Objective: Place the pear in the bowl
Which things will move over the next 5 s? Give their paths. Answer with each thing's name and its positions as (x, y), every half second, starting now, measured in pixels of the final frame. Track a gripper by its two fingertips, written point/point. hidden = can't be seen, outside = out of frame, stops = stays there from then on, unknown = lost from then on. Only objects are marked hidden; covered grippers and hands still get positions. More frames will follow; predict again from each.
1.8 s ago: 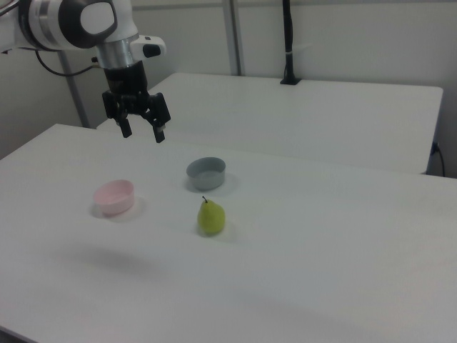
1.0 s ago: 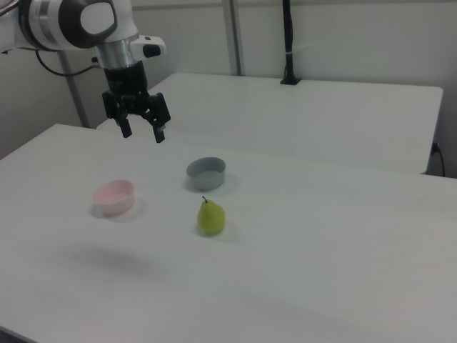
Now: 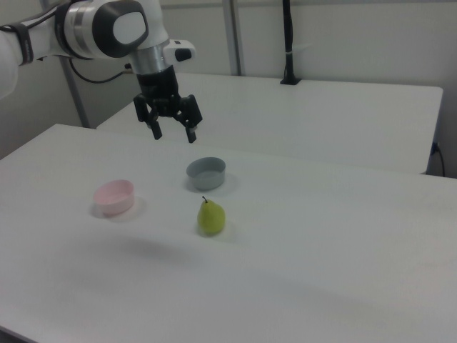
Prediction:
green pear: (211, 217) (211, 217) (211, 217) (211, 217) (211, 217) (211, 217) (212, 217) (212, 217) (212, 217) (210, 205) (204, 177)
gripper: (192, 141)/(161, 139) (210, 155)/(180, 154) (219, 193)/(189, 192) (225, 210)/(195, 208) (226, 216)/(197, 215) (228, 216)/(199, 215) (227, 217)/(198, 215) (225, 218)/(201, 217) (225, 218)/(201, 217) (223, 214)/(199, 213) (218, 176)/(194, 176)

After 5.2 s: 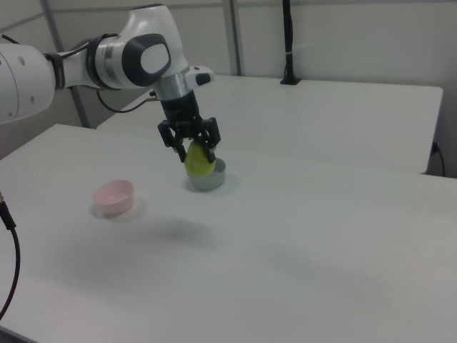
green pear: (200, 159) (161, 165) (123, 171) (114, 178) (116, 186) (116, 191) (115, 194) stops
gripper: (213, 161)/(188, 162) (150, 156)/(127, 157) (123, 170)/(102, 170) (124, 183)/(103, 182) (123, 188)/(103, 187) (125, 186)/(101, 184) (124, 182)/(100, 181) (117, 150)/(93, 150) (142, 131)/(112, 131) (164, 132)/(133, 129) (164, 132)/(133, 129)

